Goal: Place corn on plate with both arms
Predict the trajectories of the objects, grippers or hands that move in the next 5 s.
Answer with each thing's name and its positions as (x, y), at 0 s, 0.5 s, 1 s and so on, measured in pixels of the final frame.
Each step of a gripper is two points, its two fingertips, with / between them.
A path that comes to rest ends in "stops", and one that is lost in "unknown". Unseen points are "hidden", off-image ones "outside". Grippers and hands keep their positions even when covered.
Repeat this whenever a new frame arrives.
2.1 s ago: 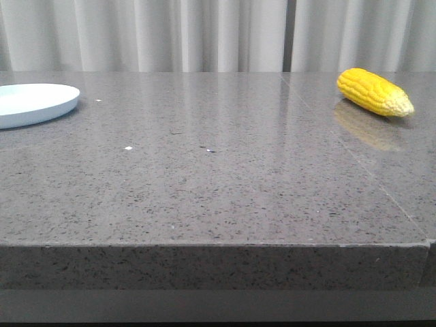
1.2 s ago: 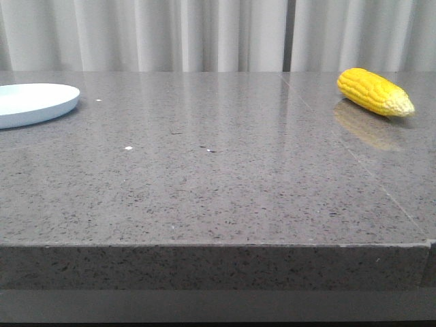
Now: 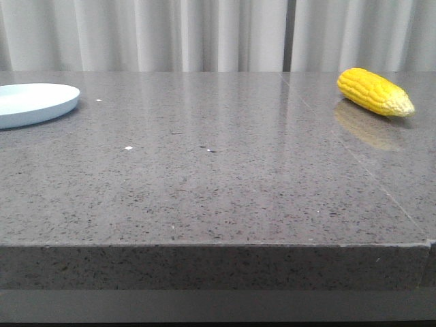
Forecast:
light blue plate: (10, 106) (10, 106) (10, 106) (10, 106) (10, 106) (10, 106) (10, 106) (10, 106) (10, 106) (13, 102) (75, 70)

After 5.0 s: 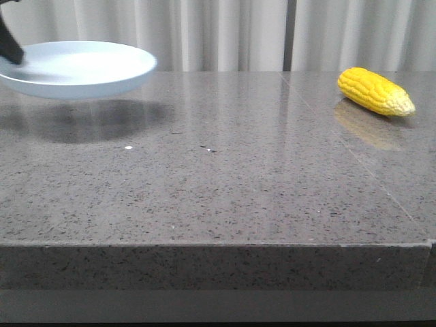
light blue plate: (76, 69) (174, 117) (200, 128) (206, 130) stops
left gripper: (20, 63)/(10, 71) (121, 104)/(110, 111) (156, 114)/(142, 121) (140, 37)/(106, 46) outside outside outside outside outside outside outside
right gripper: outside outside outside outside outside outside outside (433, 12)/(435, 11) (368, 51)/(421, 49) (350, 98)/(397, 93) (359, 103)/(390, 95)

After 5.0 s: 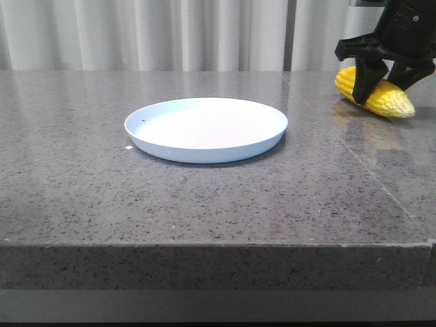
yellow corn cob: (374, 93) (365, 31) (267, 4) (210, 67) (205, 110) stops
right gripper: (360, 104)/(390, 95) (350, 45)/(384, 35) outside (184, 93)/(225, 79) (186, 89)/(237, 81) (183, 57)/(246, 52) outside outside outside outside outside

